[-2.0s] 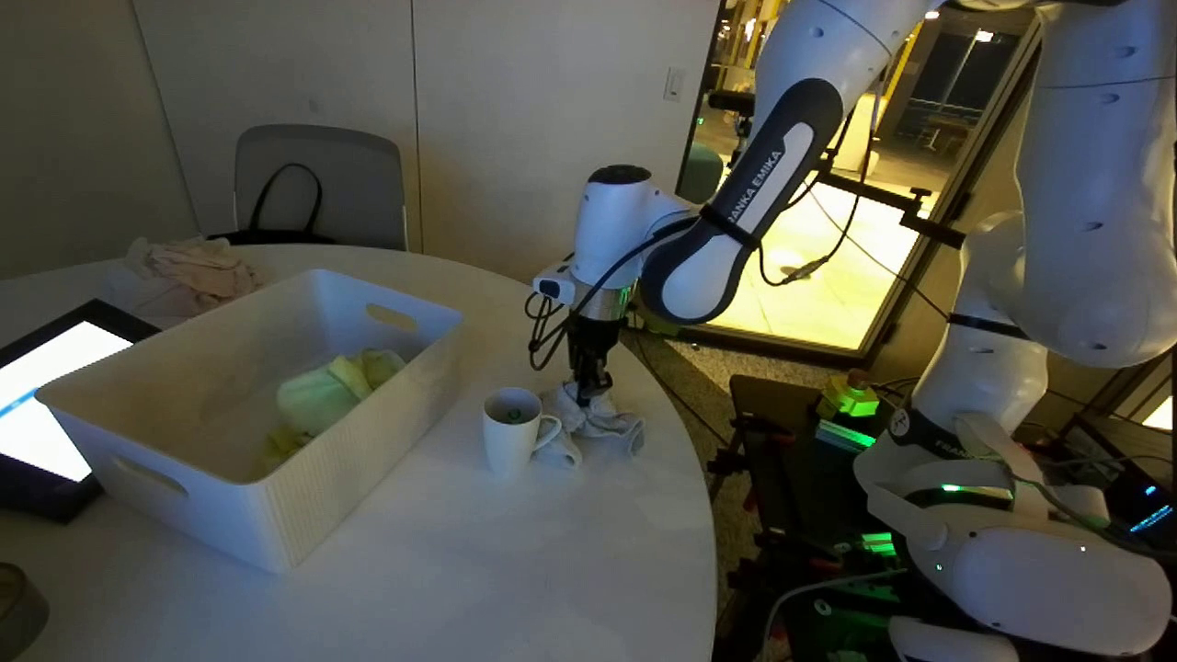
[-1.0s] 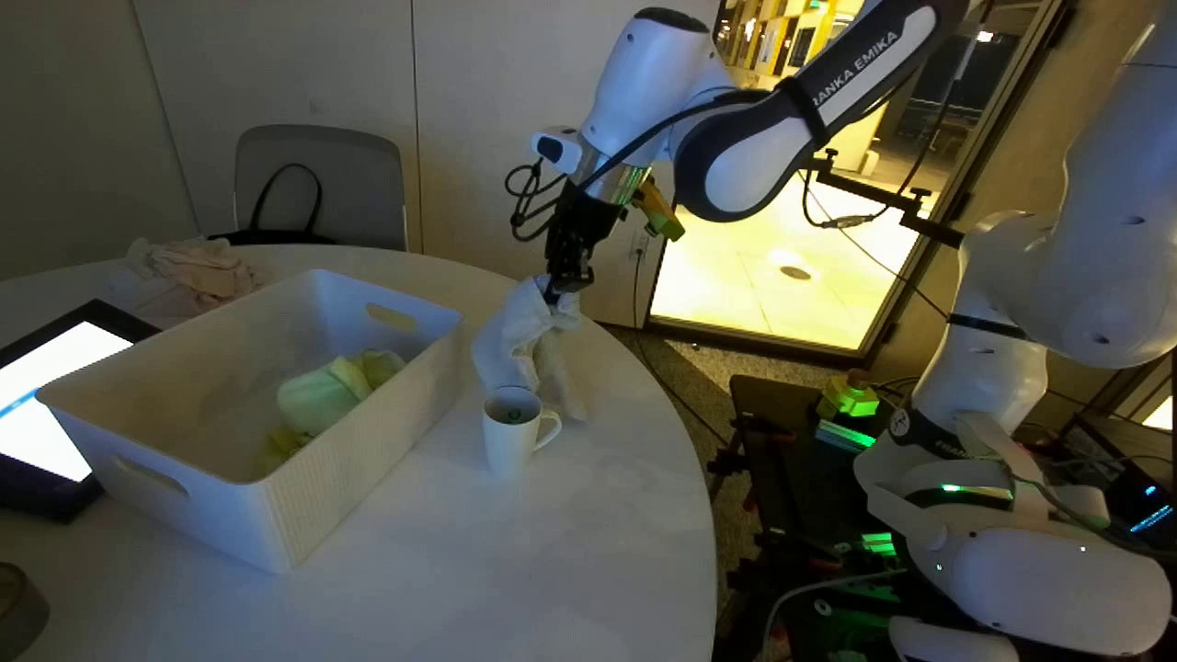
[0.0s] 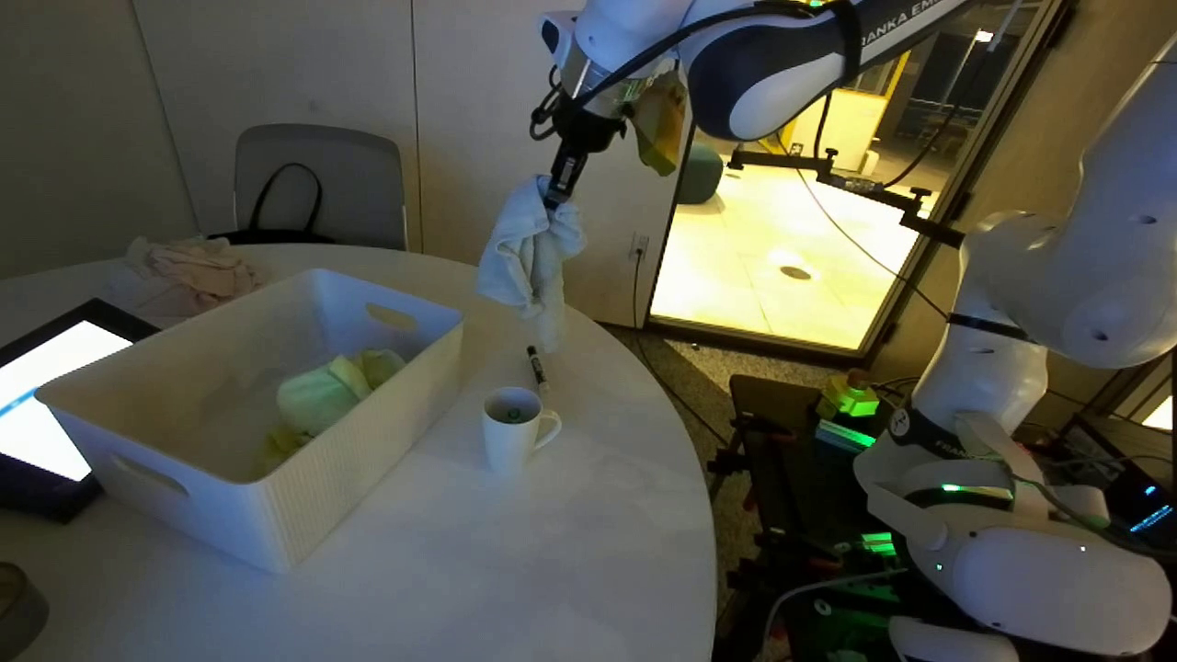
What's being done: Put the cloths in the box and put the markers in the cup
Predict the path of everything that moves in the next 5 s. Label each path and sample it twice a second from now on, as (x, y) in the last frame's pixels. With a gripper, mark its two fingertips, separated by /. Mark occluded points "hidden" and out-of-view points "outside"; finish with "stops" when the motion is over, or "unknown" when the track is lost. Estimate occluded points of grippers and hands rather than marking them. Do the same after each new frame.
white cloth: (530, 256) (499, 249) (452, 234) (344, 208) (294, 234) (305, 351) (309, 390) stops
gripper: (551, 197)/(549, 203) (532, 185)/(530, 191) (475, 158)/(474, 166) (375, 119)/(372, 127) (316, 150)/(312, 162) (352, 148)/(336, 185) (456, 140)/(435, 175) (532, 180)/(516, 212) (574, 238)/(562, 269) (583, 278)/(573, 307) (577, 308)/(565, 335)

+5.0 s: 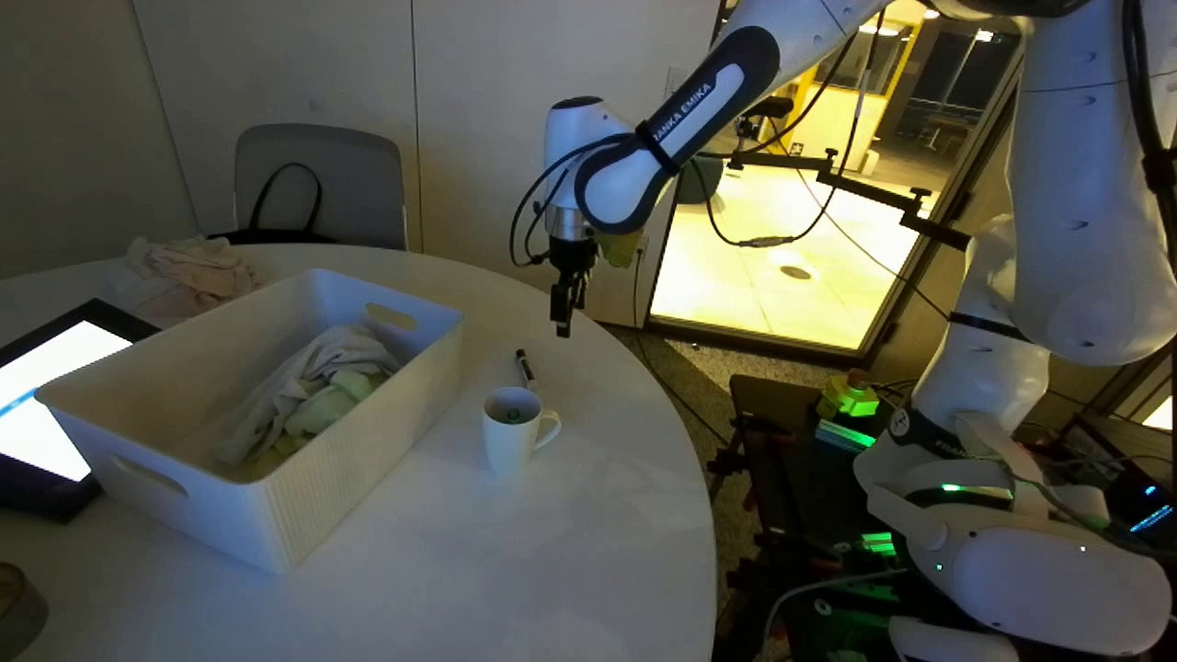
gripper: (577, 308)/(565, 335) (560, 335)/(536, 359) (537, 345)/(503, 365) (545, 333)/(508, 347) (553, 343)/(515, 358) (553, 357)/(514, 372) (547, 357)/(509, 371) (543, 357)/(510, 368) (539, 358)/(511, 368) (527, 362)/(517, 365) (528, 361)/(520, 364)

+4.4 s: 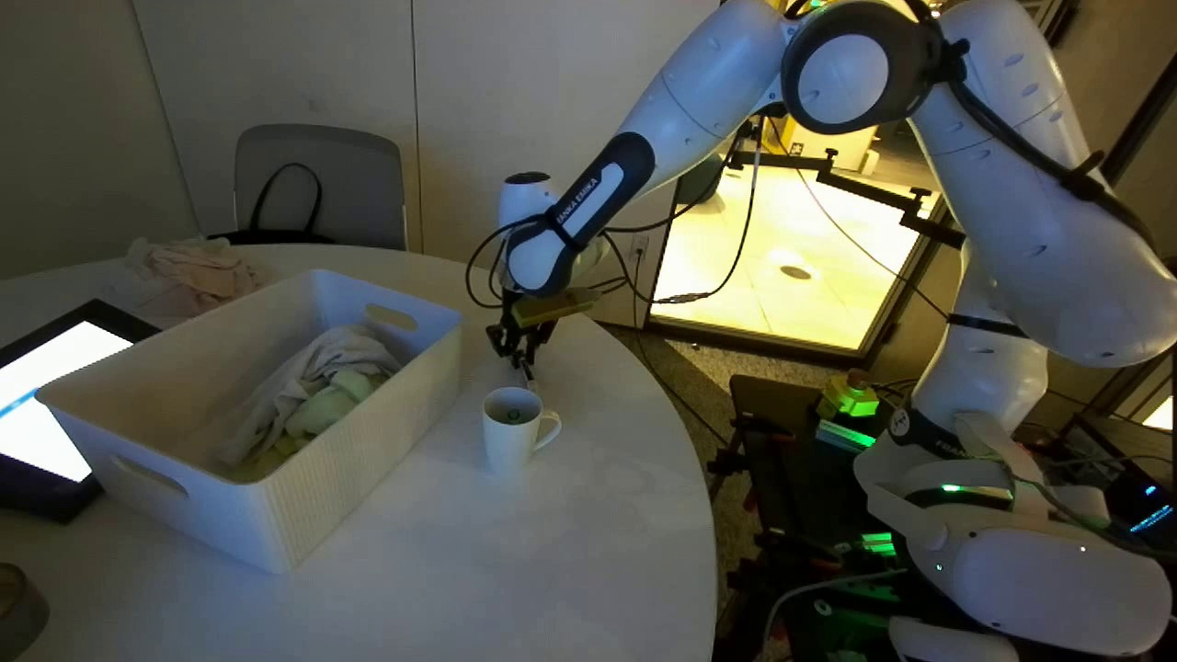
black and white marker: (526, 370) (525, 361) (525, 352) (527, 348) (537, 355) (546, 358) (547, 360) (534, 369) (517, 372) (507, 372) (499, 360)
gripper: (530, 361)/(516, 366) (528, 361)/(520, 364) (520, 351)/(512, 355) (514, 333)/(507, 338) (523, 345)/(516, 351) (527, 342)/(522, 348) (528, 348)/(524, 356) (511, 355)/(507, 363) (494, 357)/(490, 365) (488, 359)/(482, 367) (481, 337)/(474, 343)

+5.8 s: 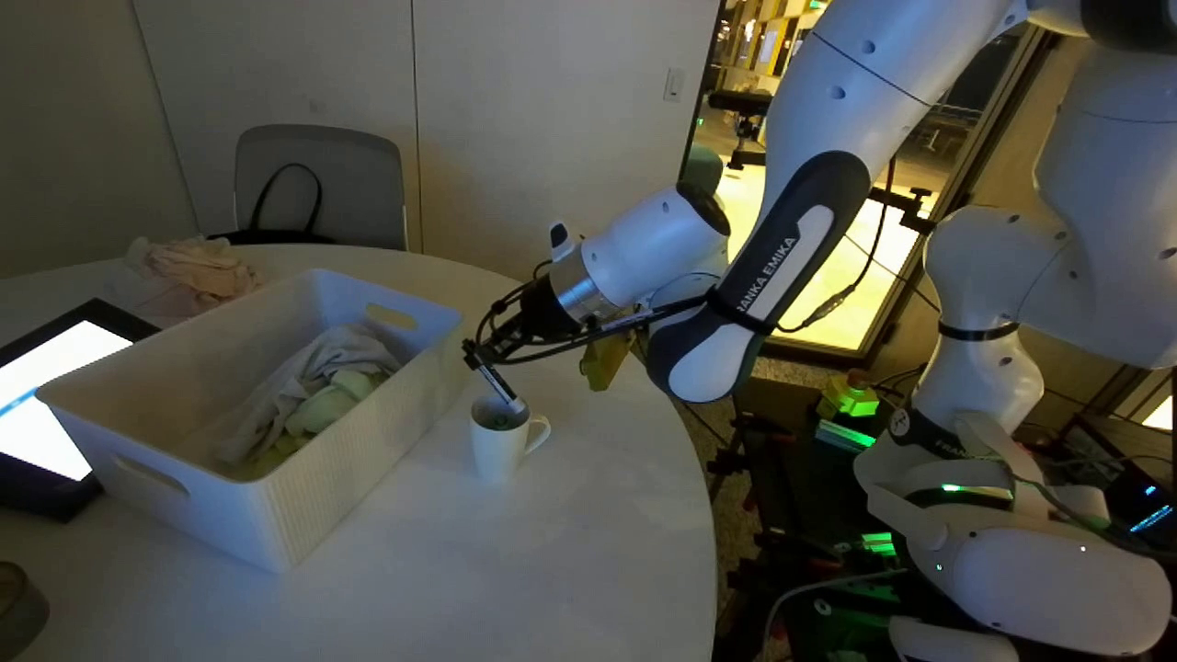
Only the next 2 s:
black and white marker: (495, 379) (496, 389) (493, 412) stops
gripper: (476, 358)/(469, 365) (478, 366)/(471, 372) (489, 373)/(476, 392) (504, 358)/(495, 404) (569, 331)/(579, 371)

